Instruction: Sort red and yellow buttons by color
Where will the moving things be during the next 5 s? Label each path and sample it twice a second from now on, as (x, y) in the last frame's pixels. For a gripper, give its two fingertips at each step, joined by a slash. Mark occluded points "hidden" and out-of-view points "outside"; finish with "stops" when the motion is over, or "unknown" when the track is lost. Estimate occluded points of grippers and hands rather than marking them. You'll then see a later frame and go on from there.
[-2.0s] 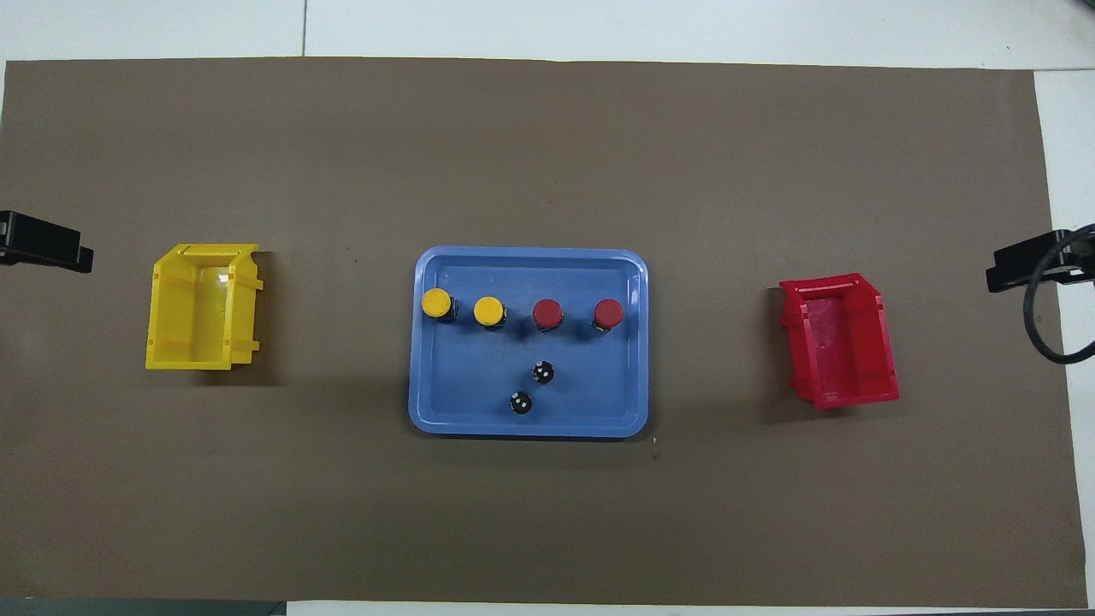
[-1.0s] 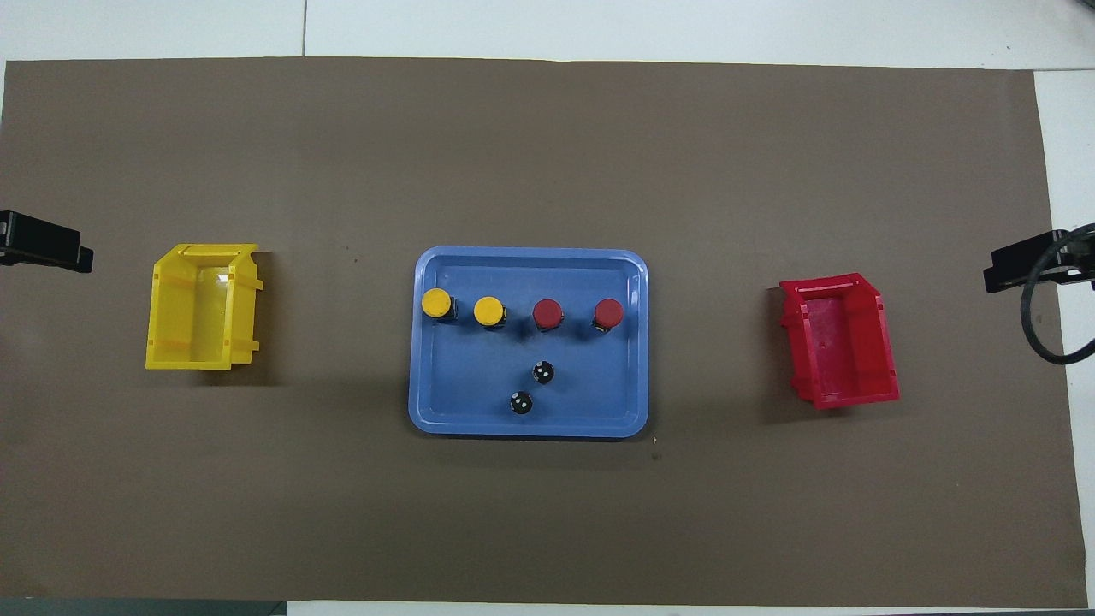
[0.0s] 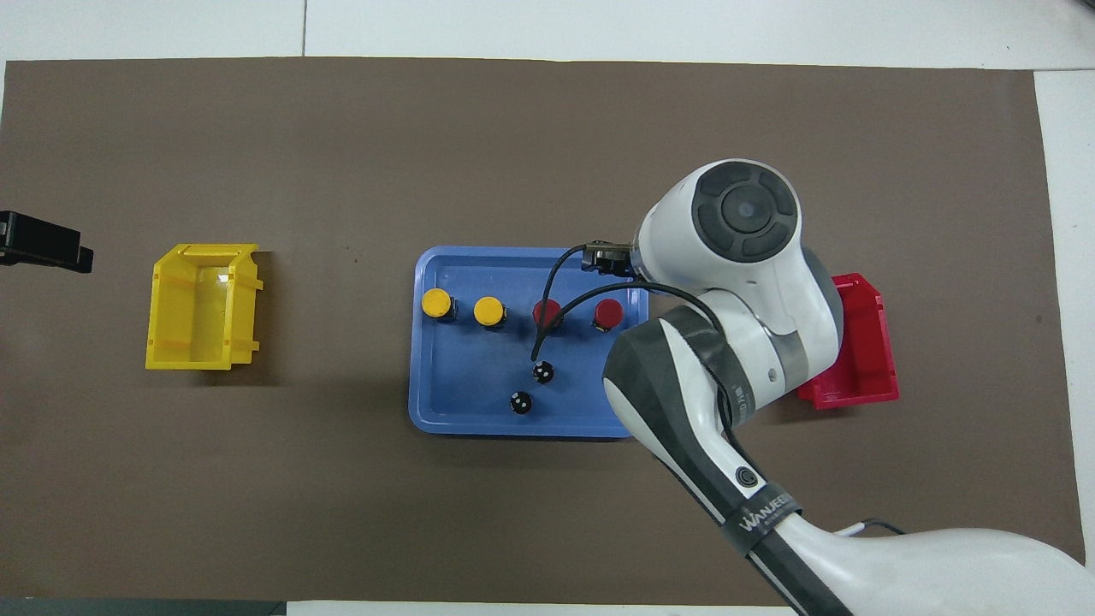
red button: (607, 315) (607, 315) (607, 315) hidden hidden (873, 346) (860, 350) (844, 354) (840, 354) (840, 354) hidden
yellow button: (438, 305) (438, 305) (438, 305) (438, 305) (438, 305) (438, 305) (438, 305) (438, 305) (416, 303) (262, 296) (157, 298)
robot's left gripper: (79, 259)/outside (79, 257)/outside (77, 251)/outside (79, 253)/outside (85, 235)/outside (395, 264)/(321, 267) (443, 279)/(390, 284) (456, 298)/(407, 302) (449, 289)/(422, 295) (277, 279)/(243, 281) (159, 281)/(127, 283)
robot's right gripper: (678, 267)/(609, 260) (653, 299)/(594, 294) (639, 302)/(591, 299) (617, 315)/(590, 314) (686, 274)/(655, 271) (888, 331)/(856, 333) (875, 349)/(847, 351) (857, 352)/(830, 354) (869, 347)/(826, 353) (913, 305)/(841, 314) (660, 282)/(586, 277)

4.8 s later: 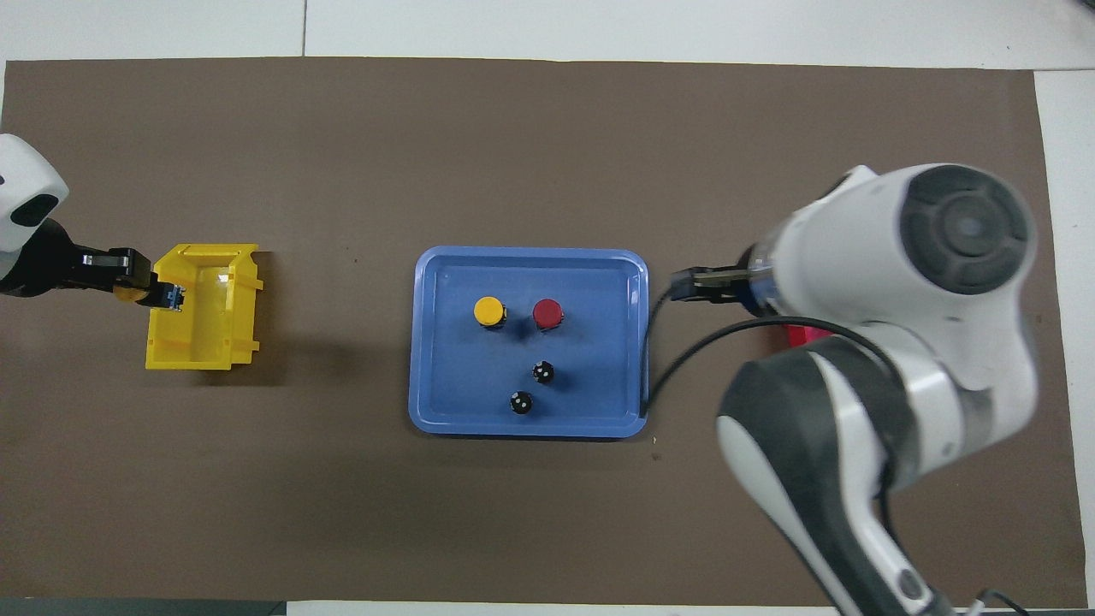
red button: (547, 315) (547, 315) hidden hidden hidden (864, 303) (850, 314) (836, 320) stops
yellow button: (145, 293) (172, 305) (191, 334) (197, 342) (197, 342) hidden hidden (197, 342) stops
yellow button: (489, 311) (489, 311) (489, 311) (489, 311) (489, 311) (489, 311) (489, 311) (489, 311) (489, 311) (452, 292) (319, 267)
robot's left gripper: (151, 280)/(117, 281) (176, 293)/(146, 295) (193, 324)/(165, 326) (205, 330)/(175, 332) (183, 310)/(125, 312) (240, 271)/(158, 268) (467, 281)/(402, 286) (505, 294)/(441, 301) (497, 299)/(469, 305) (483, 289)/(455, 295) (243, 212)/(211, 216)
robot's right gripper: (783, 288)/(706, 290) (585, 283)/(519, 276) (574, 297)/(522, 292) (569, 308)/(532, 305) (581, 290)/(553, 287) (851, 277)/(817, 280) (869, 303)/(839, 307) (856, 308)/(828, 311) (873, 309)/(818, 315) (988, 303)/(906, 310) outside/(1029, 335)

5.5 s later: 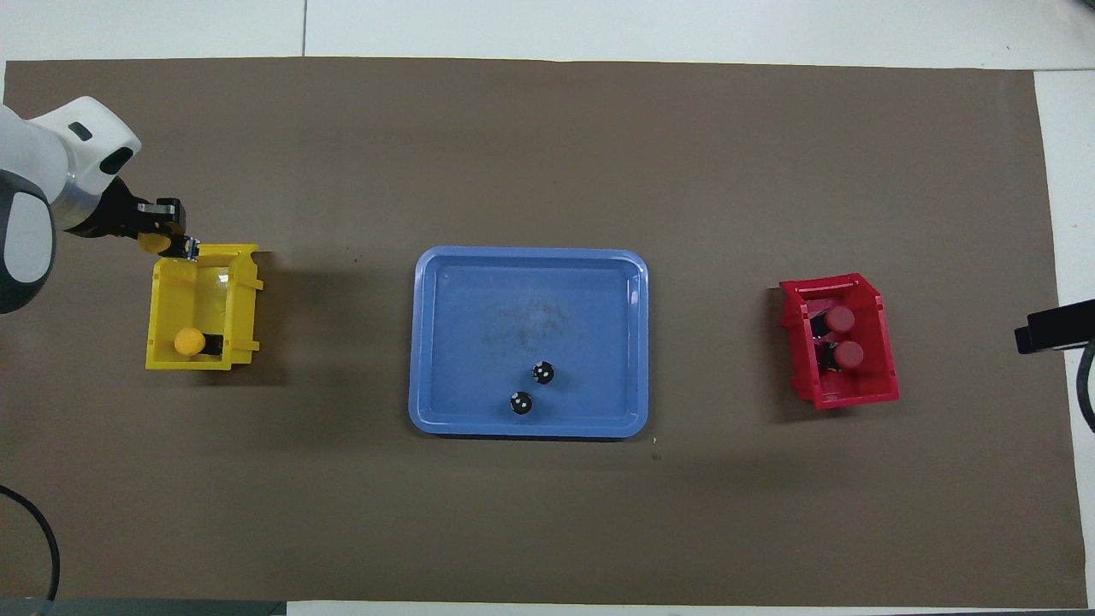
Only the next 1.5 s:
yellow button: (166, 245) (190, 274) (196, 276) (198, 277)
robot's left gripper: (173, 228)/(141, 229) (197, 262)/(168, 262) (207, 267)/(177, 268) (211, 260)/(166, 260)

